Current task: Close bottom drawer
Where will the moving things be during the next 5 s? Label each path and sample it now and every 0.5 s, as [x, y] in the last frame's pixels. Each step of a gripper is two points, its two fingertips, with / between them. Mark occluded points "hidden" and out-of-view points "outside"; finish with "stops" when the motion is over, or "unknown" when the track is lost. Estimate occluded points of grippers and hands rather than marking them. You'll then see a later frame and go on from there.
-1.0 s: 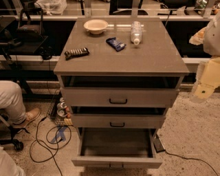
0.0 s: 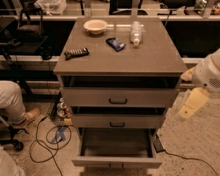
robot gripper with yellow fingers: [180, 120]/[179, 111] [163, 135]/[162, 128] [154, 144]/[153, 140] [151, 146]/[151, 142] [151, 151]/[151, 147] [148, 156]/[149, 152] [147, 161]/[148, 157] [147, 167]/[147, 163] [149, 172]/[148, 168] [149, 173]/[148, 169] [148, 170]/[147, 166]

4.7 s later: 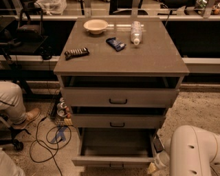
gray drawer with black handle: [117, 148] [117, 144] [117, 143] [117, 142] [117, 140] [117, 136] [117, 134] stops
robot gripper with yellow fingers: [149, 174]/[148, 169] [148, 169]/[147, 164] [147, 167]/[146, 161] [146, 164]/[145, 158] [143, 157]/[142, 152] [139, 151]/[138, 147] [137, 147]/[137, 143] [140, 146]/[139, 142] [145, 152]/[144, 147] [143, 149]/[143, 144] [139, 143]/[139, 139]

